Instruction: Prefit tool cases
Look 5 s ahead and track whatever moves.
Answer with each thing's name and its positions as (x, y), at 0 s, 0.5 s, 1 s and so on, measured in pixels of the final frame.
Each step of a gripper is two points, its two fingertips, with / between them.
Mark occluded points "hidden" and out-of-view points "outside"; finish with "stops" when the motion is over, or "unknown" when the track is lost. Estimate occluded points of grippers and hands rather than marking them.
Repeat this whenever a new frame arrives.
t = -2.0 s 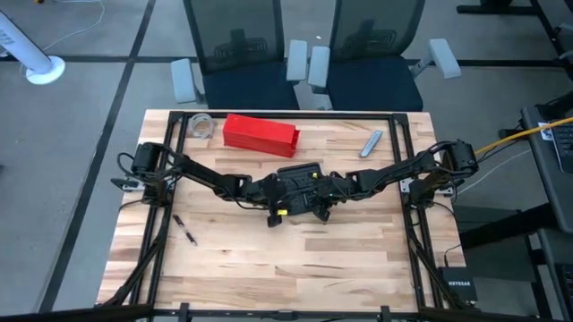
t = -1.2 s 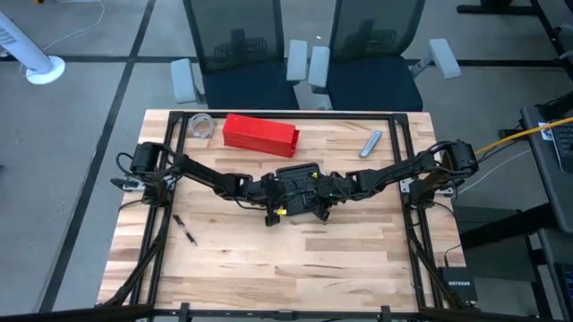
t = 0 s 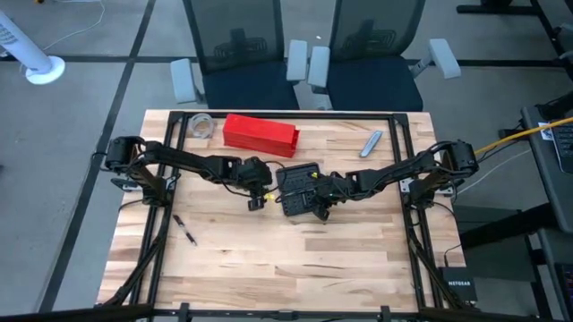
robot's left gripper: (268, 185)/(268, 190) (285, 198)/(286, 203) (284, 199)/(285, 205) (287, 196)/(287, 196) (284, 188)/(284, 188) (287, 199)/(287, 204) (284, 195)/(284, 201) (286, 198)/(286, 204) (287, 201)/(287, 207) (288, 201)/(289, 205) (287, 196)/(287, 196)

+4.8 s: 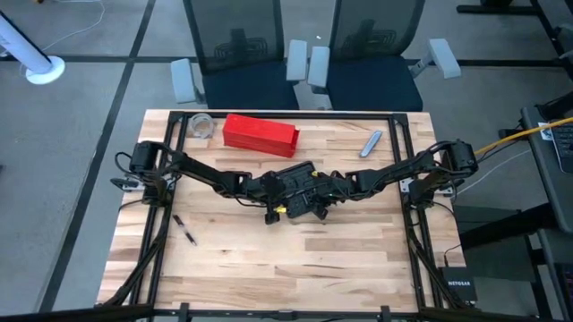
robot's left gripper: (288, 201)/(288, 201) (272, 186)/(272, 186) (263, 183)/(263, 186) (272, 177)/(273, 183) (274, 191)/(274, 192) (272, 193)/(272, 193) (269, 194)/(269, 194) (269, 189)/(269, 189) (276, 195)/(276, 195) (277, 201)/(276, 208) (277, 205)/(275, 212)
robot's right gripper: (314, 197)/(314, 197) (314, 197)/(314, 197) (314, 196)/(314, 196) (316, 193)/(316, 192) (329, 180)/(329, 180) (324, 191)/(324, 191) (323, 200)/(323, 200) (305, 203)/(305, 203) stops

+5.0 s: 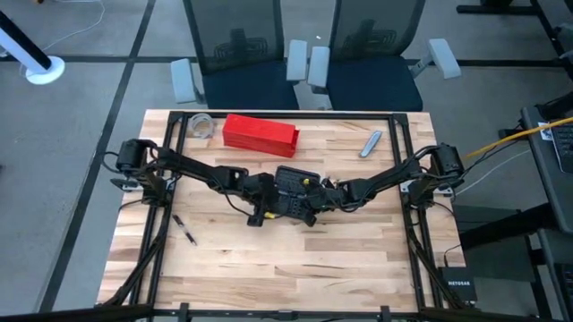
robot's left gripper: (277, 205)/(275, 212) (276, 206)/(274, 213) (278, 202)/(278, 203) (259, 188)/(259, 189) (267, 189)/(266, 196) (275, 201)/(273, 208) (281, 197)/(279, 204) (276, 190)/(273, 197) (277, 194)/(273, 201) (275, 199)/(273, 204) (272, 212)/(272, 212)

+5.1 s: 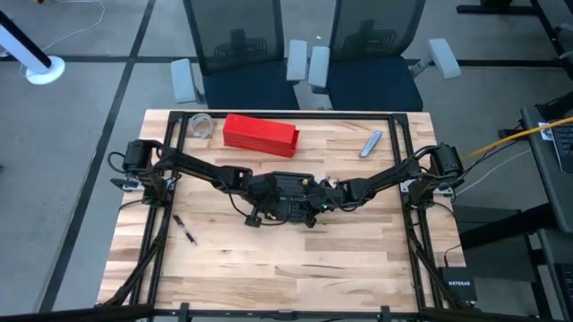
robot's left gripper: (273, 212)/(273, 212) (275, 207)/(275, 207) (277, 208)/(275, 212) (277, 208)/(273, 214) (277, 211)/(273, 217) (276, 213)/(276, 213) (280, 210)/(280, 211) (279, 201)/(279, 202) (274, 203)/(274, 203) (274, 199)/(274, 199) (279, 210)/(279, 210)

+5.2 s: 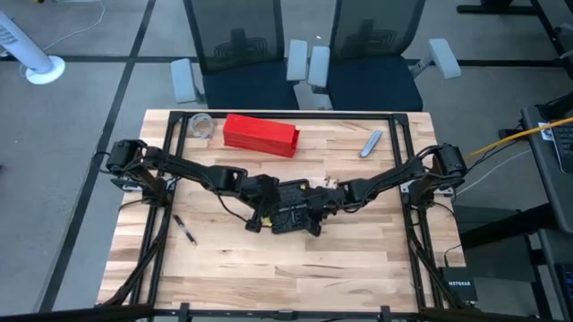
robot's left gripper: (279, 214)/(279, 214) (277, 218)/(277, 219) (279, 222)/(275, 229) (279, 219)/(276, 226) (275, 220)/(275, 221) (278, 212)/(278, 212) (272, 216)/(271, 218) (279, 216)/(275, 220) (276, 214)/(274, 216) (277, 210)/(277, 210) (276, 209)/(276, 209)

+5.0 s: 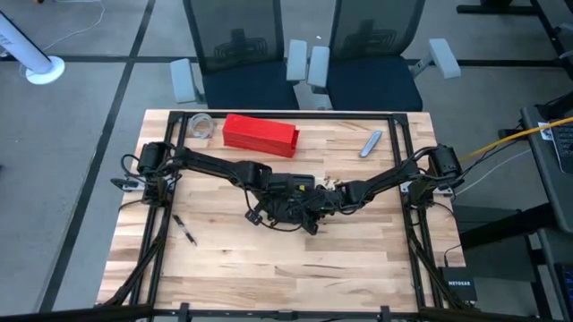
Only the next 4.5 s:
robot's right gripper: (301, 213)/(301, 213) (301, 213)/(301, 213) (300, 213)/(300, 213) (300, 213)/(300, 213) (300, 211)/(300, 211) (300, 211)/(300, 211) (302, 211)/(302, 211) (299, 213)/(299, 213) (290, 207)/(290, 207) (290, 211)/(290, 211)

